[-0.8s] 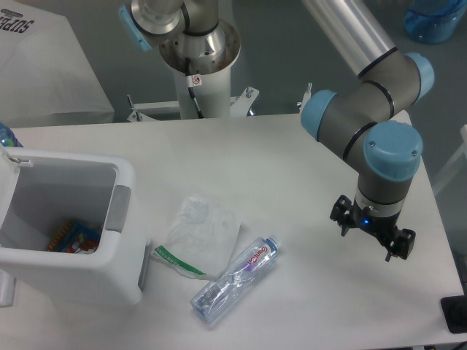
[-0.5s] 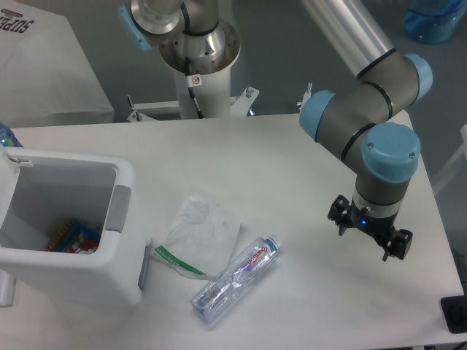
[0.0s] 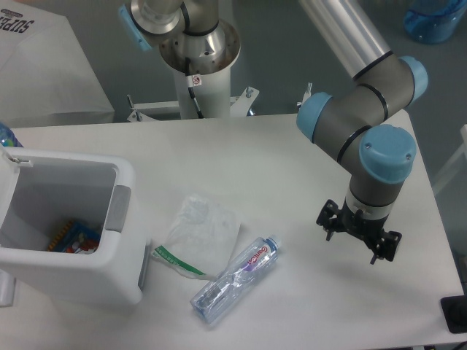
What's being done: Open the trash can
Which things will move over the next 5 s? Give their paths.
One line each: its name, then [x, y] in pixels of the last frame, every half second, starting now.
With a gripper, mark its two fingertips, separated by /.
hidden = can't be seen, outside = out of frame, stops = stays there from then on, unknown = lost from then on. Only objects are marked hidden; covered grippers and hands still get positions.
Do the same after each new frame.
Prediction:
white trash can lid: [4, 181] [44, 199] [51, 202] [50, 202] [50, 202] [50, 202] [50, 202] [50, 202] [50, 202] [50, 202] [39, 197]
gripper: [371, 258]/[331, 236] [352, 269]/[308, 254] [352, 272]/[308, 258] [350, 273]/[306, 259] [345, 272]/[302, 258] [325, 277]/[279, 265] [252, 256]/[200, 239] [212, 246]/[161, 226] [176, 220]/[124, 199] [178, 229]/[127, 208] [174, 231]/[124, 210]

